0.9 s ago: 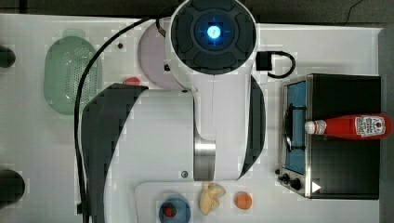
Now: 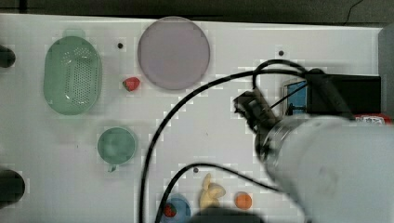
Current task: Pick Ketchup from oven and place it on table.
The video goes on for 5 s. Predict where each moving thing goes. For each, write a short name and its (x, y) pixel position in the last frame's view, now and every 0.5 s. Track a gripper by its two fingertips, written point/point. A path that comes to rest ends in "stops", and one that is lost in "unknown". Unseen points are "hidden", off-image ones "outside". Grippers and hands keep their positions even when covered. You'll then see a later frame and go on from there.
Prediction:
red ketchup bottle: (352, 127) hidden (352, 127) (352, 127) (353, 131) (348, 126) (342, 121) (337, 116) hidden hidden hidden
gripper: (275, 153)/(247, 110) (320, 141)/(306, 103) (365, 135)/(360, 98) (357, 143)/(354, 110) (369, 151)/(369, 120) (371, 146)/(372, 120) (365, 141)/(366, 119) (352, 121)/(350, 94) (271, 81)/(259, 54) (221, 90)/(204, 68) (202, 112)/(185, 94)

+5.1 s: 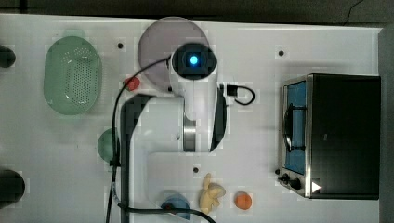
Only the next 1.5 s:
gripper: (202, 117)/(187, 100) (208, 125)/(195, 110) (218, 138)/(203, 119) (213, 135)/(194, 112)

